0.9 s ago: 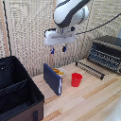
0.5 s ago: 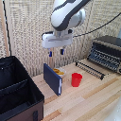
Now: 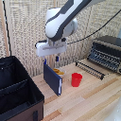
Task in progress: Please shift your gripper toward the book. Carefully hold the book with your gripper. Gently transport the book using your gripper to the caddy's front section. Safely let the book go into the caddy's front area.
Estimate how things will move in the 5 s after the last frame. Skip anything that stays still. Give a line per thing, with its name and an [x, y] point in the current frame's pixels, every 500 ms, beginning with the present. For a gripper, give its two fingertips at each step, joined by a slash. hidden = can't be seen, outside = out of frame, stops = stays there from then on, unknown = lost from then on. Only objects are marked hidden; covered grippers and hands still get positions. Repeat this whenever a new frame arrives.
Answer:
dark blue book: [52, 79] [52, 79] [52, 79] [51, 80] [51, 78] [51, 69] [52, 58] [54, 49] [55, 43] [53, 43] [45, 50]
gripper: [57, 60]/[47, 62] [55, 67]/[45, 70] [55, 73]/[46, 75] [52, 75]/[47, 76] [52, 74]/[49, 74] [51, 65]/[48, 65] [53, 53]/[50, 53] [55, 44]/[52, 44] [58, 37]/[55, 37] [56, 37]/[53, 36] [50, 43]/[47, 43]

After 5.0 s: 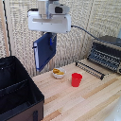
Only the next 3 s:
dark blue book: [45, 50] [38, 54] [32, 52] [26, 62] [18, 74] [10, 84] [10, 87]
gripper: [50, 43]/[47, 43] [44, 46]/[40, 46] [39, 44]/[36, 43] [34, 53]/[31, 52] [27, 63]/[24, 62] [19, 72]/[16, 70] [19, 78]/[16, 76]

